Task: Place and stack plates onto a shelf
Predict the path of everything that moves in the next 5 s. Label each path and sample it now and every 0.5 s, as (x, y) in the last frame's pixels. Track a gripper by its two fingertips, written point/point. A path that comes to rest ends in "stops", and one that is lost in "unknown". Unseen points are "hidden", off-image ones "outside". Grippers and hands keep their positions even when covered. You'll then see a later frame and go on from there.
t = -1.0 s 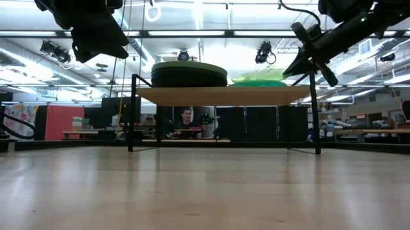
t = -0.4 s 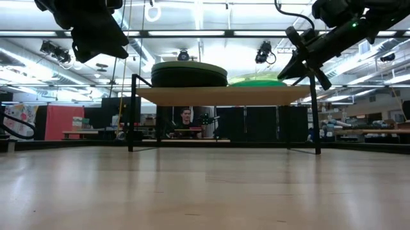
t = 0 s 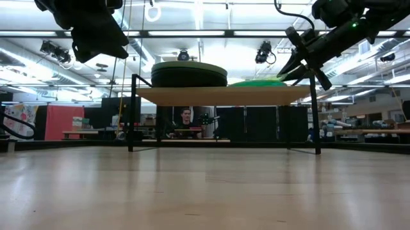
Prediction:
robot's left gripper: (127, 56)/(127, 43) (127, 56)/(127, 43) (128, 55)/(128, 42) (158, 26)/(157, 13) (139, 9)/outside (108, 8)/outside (101, 26)/(98, 18) (98, 38)/(94, 31) (98, 40)/(94, 33) (98, 36)/(94, 29) (104, 36)/(100, 29)
robot's right gripper: (277, 77)/(279, 80) (274, 74)/(281, 82) (279, 61)/(285, 70) (275, 26)/(275, 36) (283, 3)/(283, 4) outside outside (337, 8)/(337, 8) (326, 30)/(326, 30) (314, 44)/(313, 45) (312, 50)/(312, 50)

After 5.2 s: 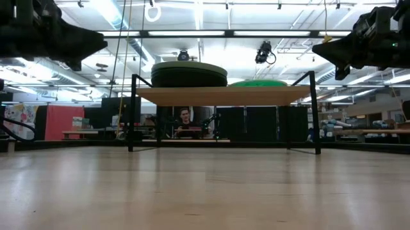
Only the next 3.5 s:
robot's left gripper: (107, 41)/(103, 35) (107, 54)/(102, 50) (107, 55)/(102, 52) (107, 56)/(102, 52) (107, 56)/(102, 52) (107, 50)/(103, 45) stops
robot's right gripper: (312, 50)/(312, 50) (312, 60)/(312, 60) (315, 56)/(314, 57) (321, 50)/(320, 50) (318, 59)/(318, 60) stops

